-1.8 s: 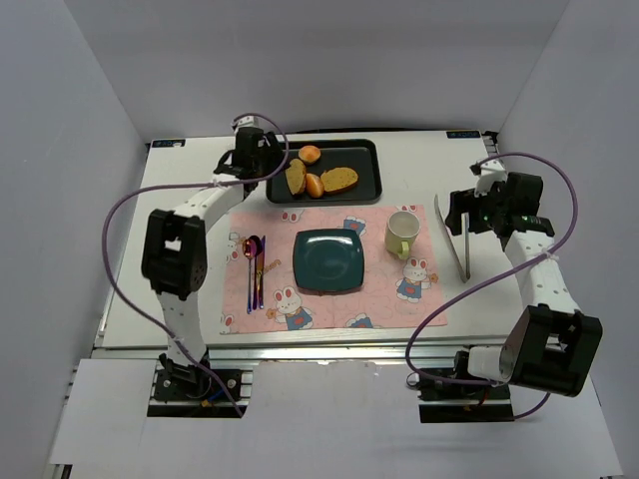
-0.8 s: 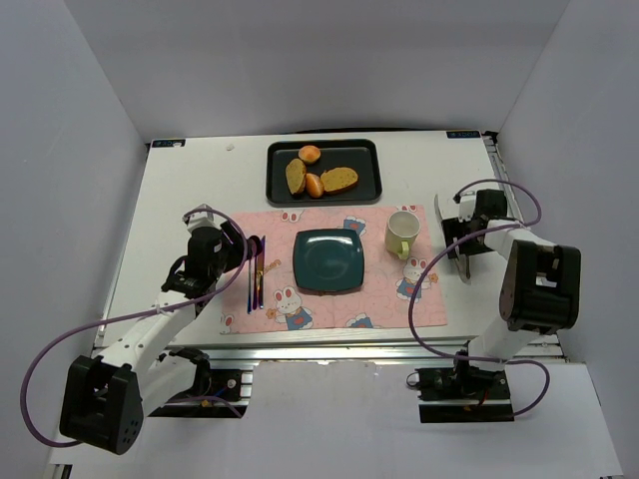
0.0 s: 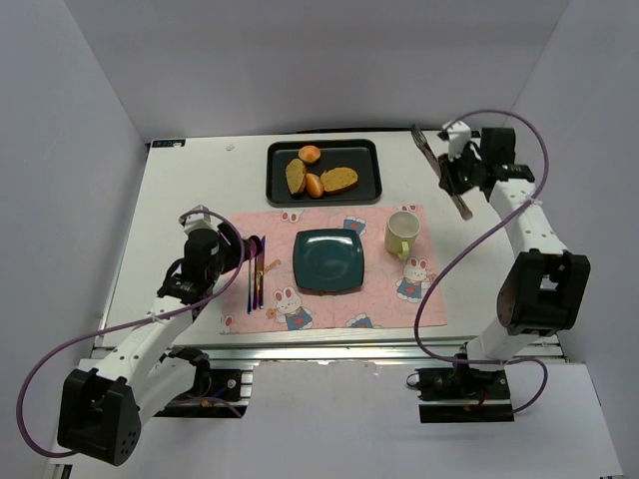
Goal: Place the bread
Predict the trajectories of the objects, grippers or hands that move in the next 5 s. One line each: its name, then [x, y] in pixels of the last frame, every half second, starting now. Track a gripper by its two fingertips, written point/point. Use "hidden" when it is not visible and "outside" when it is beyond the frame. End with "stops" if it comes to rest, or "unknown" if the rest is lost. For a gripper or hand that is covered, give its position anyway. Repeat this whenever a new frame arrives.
metal tongs: [441, 172] [383, 175] [379, 177] [373, 180] [368, 181] [376, 195] [377, 238] [368, 219] [352, 189] [343, 188] [340, 192]
wide bread slice: [338, 180] [338, 180] [338, 180] [338, 180] [337, 179] [334, 190] [333, 233] [334, 243] stops
robot's right gripper: [440, 184]/[446, 181] [383, 179]/[387, 168] [384, 181]/[386, 168] [382, 187]/[382, 175] [381, 183]/[381, 181] [392, 192]/[392, 189] [391, 247]/[389, 237] [383, 238]/[382, 225] [348, 194]/[360, 186] [338, 194]/[352, 190] [340, 200]/[348, 198]

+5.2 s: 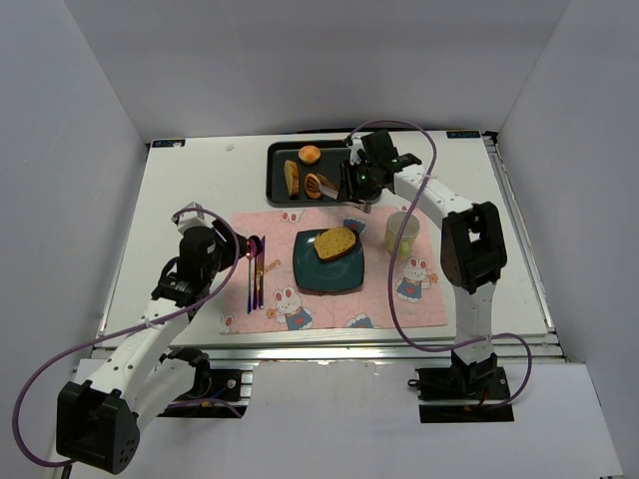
metal tongs: [339, 193] [350, 225] [365, 273] [366, 263] [353, 221] [338, 205] [322, 188] [328, 178] [355, 240] [365, 263] [370, 249]
oval bread roll: [313, 186] [306, 224] [320, 278] [326, 270] stops
bread slice: [292, 178] [292, 178] [292, 178] [292, 178] [292, 178] [292, 178] [292, 178] [298, 170] [308, 242] [311, 269] [318, 246]
robot's right gripper: [339, 200]/[347, 198] [356, 198]/[361, 194] [375, 276]/[377, 268] [375, 273]/[377, 257] [353, 221]/[356, 215] [322, 192]/[332, 189] [317, 190]/[327, 189] [331, 185]/[335, 184] [366, 263]/[368, 260] [371, 271]/[372, 267] [377, 245]/[379, 242]

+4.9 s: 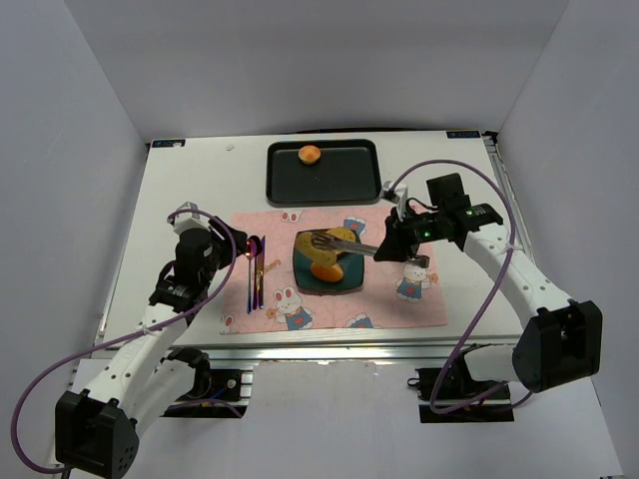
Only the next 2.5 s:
metal tongs: [369, 250] [371, 244] [373, 240] [375, 228] [421, 226] [460, 228]
bread slice: [316, 249] [325, 241] [329, 237] stops
robot's right gripper: [374, 256]/[376, 253] [374, 249]/[377, 246] [375, 248]/[382, 242] [378, 237]/[386, 230] [416, 202]/[417, 201] [462, 238]/[464, 238]

